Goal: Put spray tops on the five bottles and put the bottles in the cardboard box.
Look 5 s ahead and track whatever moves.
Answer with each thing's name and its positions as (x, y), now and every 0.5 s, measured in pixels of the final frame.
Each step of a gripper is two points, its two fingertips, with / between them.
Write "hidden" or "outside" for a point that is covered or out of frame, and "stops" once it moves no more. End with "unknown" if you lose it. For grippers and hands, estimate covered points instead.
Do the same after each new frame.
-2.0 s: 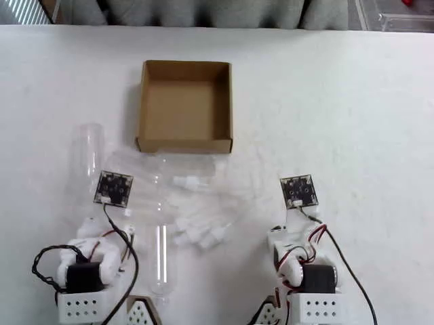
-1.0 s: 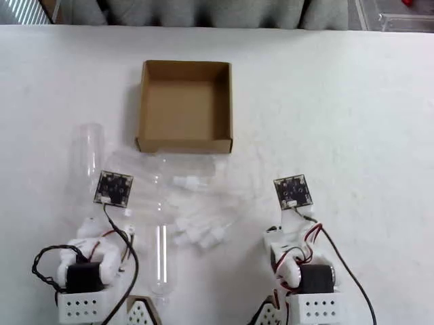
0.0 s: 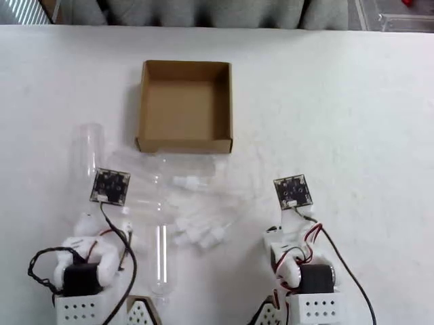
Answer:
clear plastic bottle: (136, 207) (136, 207) (136, 207) (136, 207) (136, 207) (136, 207) (136, 206) (137, 205) (136, 199) (140, 183) (117, 171)
left gripper: (106, 213)/(111, 214) (102, 199)/(107, 203) (102, 189)/(106, 197) (116, 190)/(118, 213) (129, 191)/(129, 228) (136, 188)/(135, 227) (140, 184)/(139, 222) (142, 185)/(142, 221) (140, 184)/(144, 215) (133, 172)/(158, 187) (107, 163)/(136, 168)
right gripper: (287, 222)/(292, 221) (292, 222)/(297, 221) (296, 222)/(301, 221) (297, 222)/(302, 221) (298, 222)/(303, 221) (298, 222)/(303, 221) (298, 222)/(303, 221) (298, 222)/(303, 221) (298, 222)/(303, 221) (298, 222)/(303, 221) (287, 211)/(293, 208)

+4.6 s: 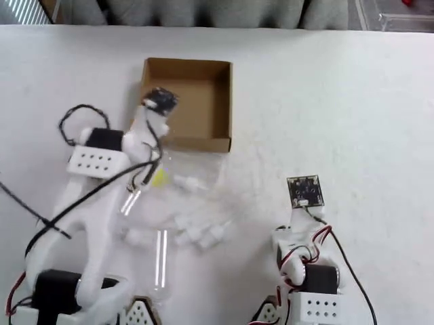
clear plastic bottle: (141, 179) (111, 169) (80, 158) (65, 153) (60, 153) (58, 152) (56, 152) (55, 152) (62, 153) (129, 152) (171, 158)
white spray top: (192, 183) (192, 183) (192, 183) (192, 183) (192, 183) (192, 183) (192, 182) (197, 178) (217, 165) (273, 154) (284, 130)
left gripper: (132, 169)/(161, 181) (100, 161)/(130, 164) (69, 153)/(99, 147) (53, 150)/(82, 139) (47, 149)/(75, 137) (44, 148)/(72, 135) (42, 149)/(69, 135) (41, 149)/(68, 135) (49, 148)/(78, 137) (118, 142)/(153, 146) (158, 144)/(195, 158)
right gripper: (298, 222)/(303, 221) (284, 208)/(290, 205) (271, 194)/(278, 189) (243, 189)/(249, 179) (205, 189)/(210, 173) (188, 190)/(193, 171) (188, 189)/(193, 171) (193, 184)/(198, 170) (213, 171)/(219, 160) (267, 159)/(278, 149) (273, 133)/(291, 127)

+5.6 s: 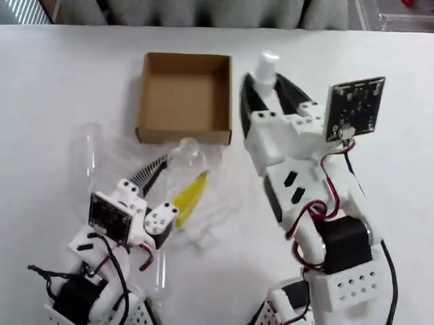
clear plastic bottle: (183, 171) (179, 165) (177, 163) (176, 164) (175, 164) (175, 165) (172, 163) (169, 162) (164, 160) (158, 158) (151, 151)
white spray top: (265, 74) (229, 46) (201, 40) (189, 56) (184, 86) (181, 123) (178, 122) (174, 122) (167, 119) (159, 115) (146, 107)
left gripper: (168, 156)/(207, 171) (163, 151)/(202, 162) (161, 149)/(200, 160) (161, 149)/(199, 160) (160, 149)/(198, 160) (160, 150)/(198, 161) (157, 147)/(195, 158) (154, 146)/(192, 156) (148, 145)/(187, 152) (141, 143)/(181, 148) (132, 138)/(172, 140)
right gripper: (247, 73)/(277, 74) (207, 44)/(243, 41) (178, 39)/(215, 33) (169, 56)/(201, 50) (164, 87)/(197, 76) (159, 123)/(195, 105) (167, 113)/(183, 104) (188, 87)/(195, 85) (204, 94)/(210, 93) (218, 111)/(224, 110) (220, 129)/(227, 128)

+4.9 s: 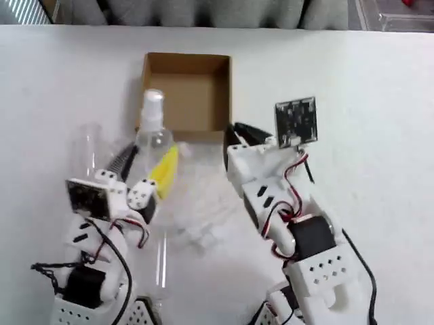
clear plastic bottle: (153, 156) (140, 133) (147, 127) (153, 135) (160, 147) (162, 149) (155, 132) (132, 123) (112, 125) (107, 125) (106, 123)
white spray top: (153, 112) (121, 85) (128, 76) (134, 84) (132, 106) (134, 111) (130, 89) (108, 79) (86, 82) (80, 83) (79, 80)
left gripper: (136, 142)/(176, 145) (119, 122)/(155, 120) (125, 114)/(159, 110) (130, 122)/(167, 121) (132, 134)/(173, 134) (134, 138)/(175, 138) (130, 121)/(168, 119) (110, 115)/(145, 109) (90, 119)/(124, 109) (85, 119)/(119, 108) (85, 116)/(118, 106)
right gripper: (229, 124)/(236, 123) (187, 150)/(193, 148) (151, 180)/(155, 175) (154, 186)/(159, 179) (163, 182)/(171, 173) (179, 171)/(185, 167) (219, 155)/(225, 153) (233, 141)/(243, 139) (227, 123)/(244, 120) (221, 109)/(239, 105) (224, 114)/(232, 112)

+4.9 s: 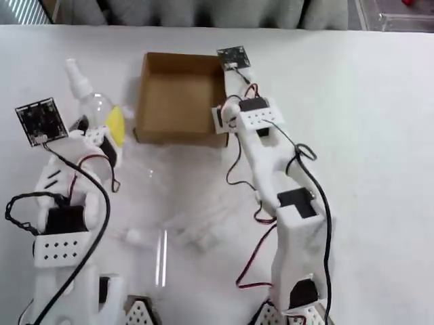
cardboard box: (184, 100) (189, 123) (191, 133) (193, 136) (193, 136) (193, 136) (191, 137) (185, 140) stops
white spray top: (79, 80) (79, 81) (80, 82) (80, 83) (79, 83) (75, 83) (74, 83) (74, 83) (74, 83) (74, 84) (88, 78)
clear plastic bottle: (189, 159) (193, 182) (196, 192) (197, 196) (197, 196) (197, 196) (197, 198) (195, 202) stops
clear plastic bottle: (135, 165) (130, 171) (129, 172) (129, 172) (129, 172) (129, 172) (127, 173) (120, 175) stops
left gripper: (85, 116)/(118, 106) (85, 117)/(118, 106) (85, 118)/(119, 108) (85, 118)/(119, 108) (85, 119)/(118, 108) (81, 119)/(115, 108) (80, 119)/(113, 108) (80, 119)/(113, 108) (80, 119)/(113, 108) (81, 120)/(114, 109) (94, 112)/(128, 103)
right gripper: (222, 112)/(232, 110) (229, 122)/(235, 118) (231, 126)/(237, 124) (232, 126)/(240, 123) (236, 124)/(247, 119) (246, 127)/(255, 124) (245, 141)/(254, 139) (248, 154)/(258, 152) (263, 167)/(271, 164) (290, 189)/(297, 185) (306, 219)/(312, 217)

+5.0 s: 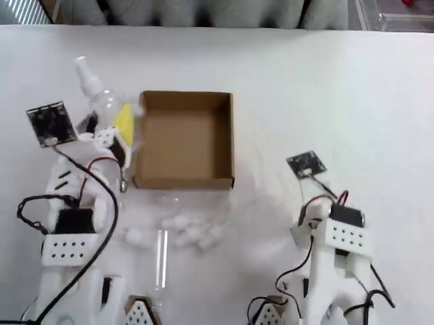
clear plastic bottle: (114, 118) (146, 93) (163, 89) (159, 93) (155, 96) (157, 97) (160, 98) (159, 98) (157, 97) (156, 100) (155, 108)
white spray top: (88, 78) (119, 52) (157, 48) (152, 54) (149, 59) (152, 60) (160, 61) (161, 61) (158, 61) (158, 63) (157, 75)
left gripper: (94, 112)/(128, 103) (123, 77)/(160, 75) (147, 76)/(181, 77) (144, 82)/(175, 81) (142, 87)/(170, 85) (143, 89)/(172, 87) (143, 91)/(177, 91) (143, 92)/(177, 92) (140, 95)/(175, 95) (138, 97)/(174, 97) (138, 99)/(174, 97)

